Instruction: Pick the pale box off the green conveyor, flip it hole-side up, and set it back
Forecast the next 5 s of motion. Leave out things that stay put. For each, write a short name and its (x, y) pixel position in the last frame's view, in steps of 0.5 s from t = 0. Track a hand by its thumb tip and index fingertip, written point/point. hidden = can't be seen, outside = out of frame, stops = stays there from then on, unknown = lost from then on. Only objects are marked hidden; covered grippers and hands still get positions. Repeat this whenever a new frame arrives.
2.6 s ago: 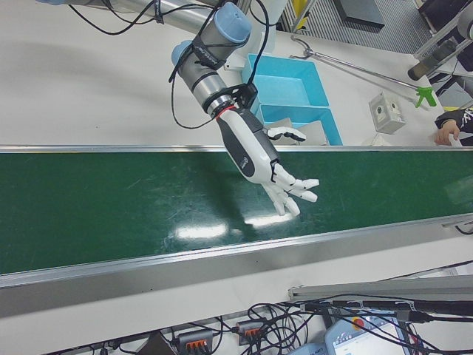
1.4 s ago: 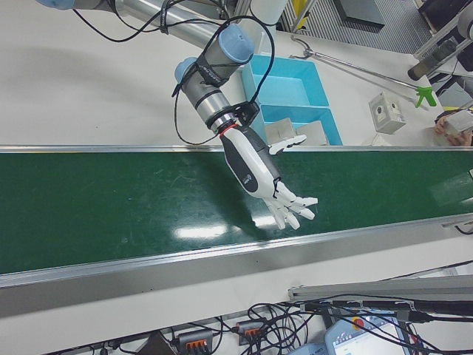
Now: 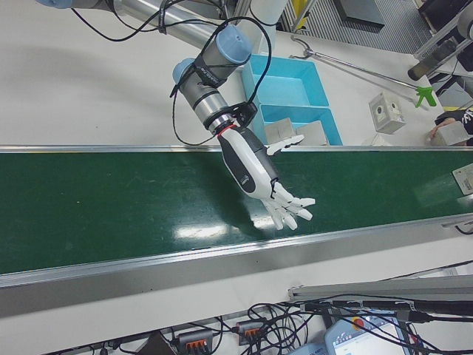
pale box with holes: (468, 178) (465, 177) (462, 176) (460, 175) (455, 174) (450, 174) (445, 174) (439, 174) (431, 174) (423, 174) (414, 175)

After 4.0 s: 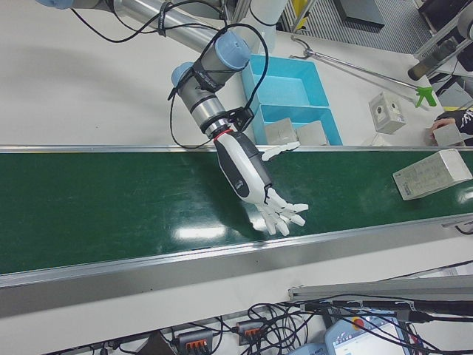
pale box with holes: (432, 174) (423, 174) (414, 175) (406, 175) (396, 176) (386, 176) (375, 177) (365, 177) (355, 178) (343, 178) (332, 178)
small white carton: (448, 136) (450, 136) (453, 136) (455, 136) (449, 135) (445, 135) (445, 138) (444, 141) (445, 143) (449, 145) (451, 146)
human hand: (435, 128)/(432, 138) (437, 128)/(433, 137) (440, 128)/(434, 136) (442, 129)/(434, 135) (440, 126)/(429, 133) (440, 125)/(426, 133) (446, 130)/(429, 135) (451, 135)/(432, 136) (456, 139)/(435, 139) (457, 139)/(441, 143) (459, 140)/(446, 145)

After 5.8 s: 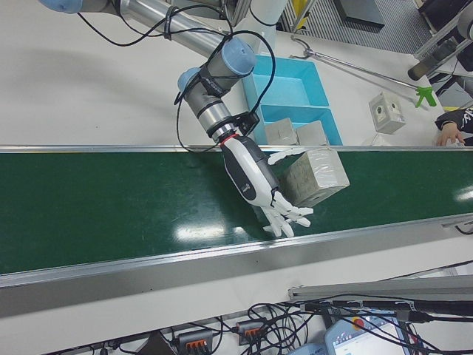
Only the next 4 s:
pale box with holes: (315, 177) (315, 171) (316, 165) (346, 137) (383, 104) (405, 85) (407, 85) (410, 110) (414, 167)
small white carton: (453, 146) hidden hidden hidden hidden hidden hidden (468, 133) hidden
white five-fingered robot hand: (305, 149)/(313, 211) (302, 149)/(315, 199) (298, 149)/(317, 188) (328, 124)/(352, 159) (366, 94)/(393, 125) (387, 78)/(415, 103) (386, 79)/(410, 95) (381, 80)/(404, 98) (372, 82)/(397, 115)
human hand: (463, 142)/(452, 143) (464, 142)/(455, 145) (464, 143)/(457, 146) (465, 142)/(458, 146) (465, 142)/(458, 146) (459, 136)/(453, 141) (444, 122)/(440, 128) (437, 116)/(434, 122) (439, 118)/(436, 125)

